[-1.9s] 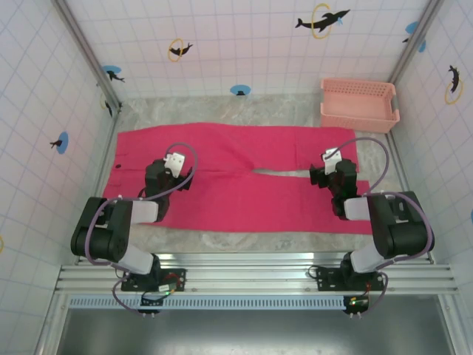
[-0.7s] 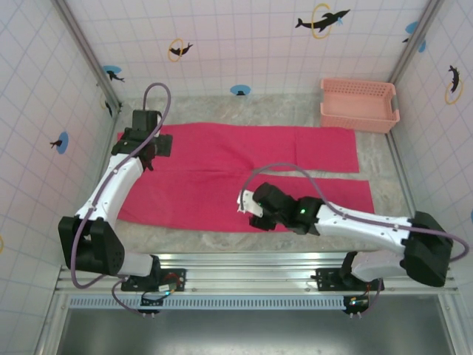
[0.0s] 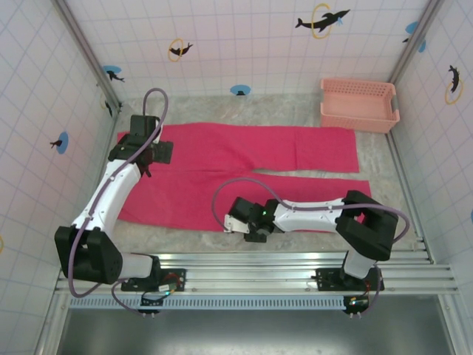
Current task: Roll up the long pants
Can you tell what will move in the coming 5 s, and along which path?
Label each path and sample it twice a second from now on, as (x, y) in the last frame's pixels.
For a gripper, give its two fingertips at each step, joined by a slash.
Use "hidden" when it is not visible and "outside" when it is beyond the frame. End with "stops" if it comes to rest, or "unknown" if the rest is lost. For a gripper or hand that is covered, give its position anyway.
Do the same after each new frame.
red long pants: (234, 178) (234, 177) (238, 174) (238, 172) (238, 171) (238, 170) (239, 166) (241, 160) stops
robot's left gripper: (136, 143)/(164, 149) (140, 152)/(166, 159) (154, 162)/(177, 172) (172, 180)/(192, 192) (178, 187)/(196, 198) (188, 198)/(188, 198) (175, 181)/(175, 181) (171, 130)/(172, 130) (176, 137)/(179, 140) (168, 133)/(182, 148) (170, 131)/(185, 145)
robot's right gripper: (251, 233)/(251, 223) (249, 217)/(249, 217) (245, 183)/(245, 183) (243, 172)/(243, 172) (244, 161)/(244, 161) (246, 157)/(246, 157) (247, 156)/(247, 156) (251, 132)/(251, 132) (259, 136)/(261, 134) (273, 138)/(284, 131) (269, 221)/(279, 210)

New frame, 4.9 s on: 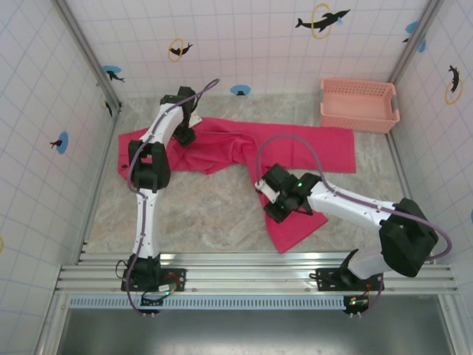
red long pants: (240, 159) (240, 159) (240, 159) (241, 154) (236, 148) stops
robot's left gripper: (170, 131)/(184, 145) (171, 131)/(185, 146) (171, 132)/(185, 147) (170, 132)/(185, 146) (165, 127)/(180, 141) (160, 117)/(175, 132) (159, 113)/(175, 130) (160, 108)/(177, 126) (160, 121)/(177, 138) (143, 144)/(162, 162) (150, 173)/(164, 187)
robot's right gripper: (269, 213)/(280, 203) (268, 225)/(278, 214) (267, 232)/(275, 225) (296, 197)/(297, 197) (337, 155)/(337, 155) (332, 130)/(332, 130) (327, 123)/(335, 121) (324, 118)/(336, 115) (247, 151)/(257, 147) (238, 145)/(247, 142) (242, 144)/(250, 142)

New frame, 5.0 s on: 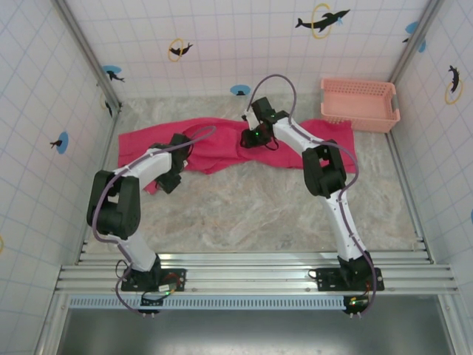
robot's left gripper: (150, 173)/(164, 187) (149, 184)/(160, 196) (150, 186)/(155, 190) (150, 178)/(150, 178) (125, 129)/(125, 129) (113, 133)/(123, 137) (111, 139)/(134, 149) (128, 144)/(151, 152) (130, 149)/(153, 158) (131, 153)/(153, 161) (131, 153)/(153, 162)
robot's right gripper: (242, 144)/(250, 142) (242, 143)/(250, 142) (243, 144)/(251, 143) (247, 148)/(255, 146) (262, 155)/(270, 153) (286, 157)/(295, 155) (331, 148)/(343, 149) (348, 161)/(358, 166) (348, 163)/(357, 168) (350, 160)/(357, 165) (355, 159)/(357, 161)

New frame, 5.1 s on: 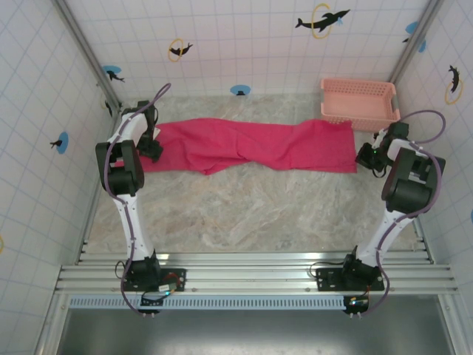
red long pants: (236, 145) (237, 147) (239, 149) (238, 150) (237, 151) (239, 151) (255, 153) (264, 154) (279, 159) (285, 167) (280, 174)
robot's left gripper: (131, 153)/(153, 162) (129, 154)/(151, 162) (125, 155)/(147, 163) (124, 155)/(146, 163) (125, 156)/(147, 163) (127, 155)/(149, 163) (202, 144)/(222, 151) (237, 162)/(257, 167) (259, 166)/(278, 169) (295, 184)/(312, 182) (193, 133)/(208, 122)
robot's right gripper: (355, 159)/(357, 160) (360, 159)/(360, 159) (375, 148)/(375, 149) (362, 174)/(371, 182) (355, 167)/(363, 175) (355, 166)/(355, 167) (379, 151)/(380, 152) (390, 153)/(391, 154) (400, 125)/(401, 126) (347, 101)/(348, 101) (281, 123)/(282, 123)

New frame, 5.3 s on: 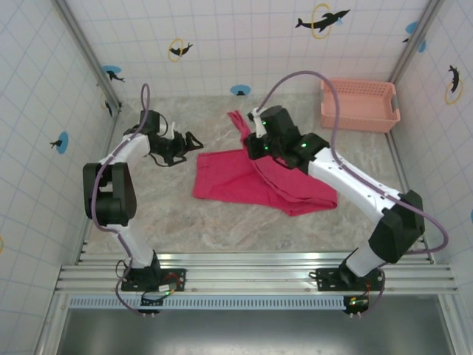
red long pants: (269, 177) (265, 180) (265, 180) (265, 180) (264, 178) (263, 168) (260, 162) (262, 156) (262, 156) (262, 156) (253, 159)
robot's left gripper: (187, 158)/(202, 146) (187, 163)/(202, 152) (185, 165)/(201, 154) (213, 170)/(232, 166) (218, 188)/(237, 182) (221, 162)/(240, 155) (224, 131)/(238, 120) (232, 121)/(243, 108) (223, 112)/(236, 100) (199, 141)/(219, 134) (203, 181)/(225, 182)
robot's right gripper: (246, 141)/(248, 141) (211, 187)/(216, 185) (232, 154)/(244, 150) (323, 178)/(337, 181) (320, 191)/(329, 193) (301, 198)/(308, 199) (280, 219)/(288, 218) (241, 216)/(250, 212) (281, 178)/(293, 175) (314, 172)/(324, 171) (299, 182)/(306, 181)

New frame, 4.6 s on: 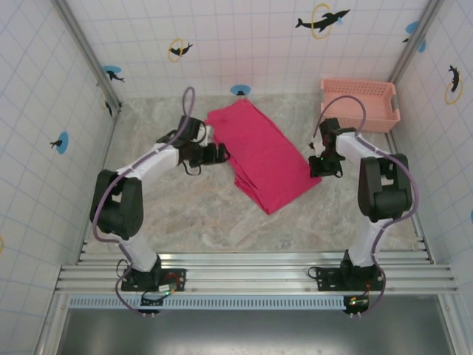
red long pants: (262, 156) (251, 160) (240, 164) (233, 166) stops
robot's left gripper: (207, 159)/(228, 156) (201, 181)/(223, 183) (181, 172)/(205, 175) (164, 163)/(188, 164) (162, 165)/(186, 164) (163, 166)/(187, 166) (164, 165)/(187, 166) (164, 165)/(187, 166) (192, 180)/(193, 180) (203, 206)/(203, 206) (214, 200)/(214, 200)
robot's right gripper: (311, 176)/(320, 175) (292, 187)/(300, 186) (254, 216)/(262, 213) (250, 224)/(255, 211) (250, 230)/(252, 217) (246, 218)/(246, 212) (237, 221)/(237, 219) (231, 204)/(232, 204) (236, 200)/(237, 200) stops

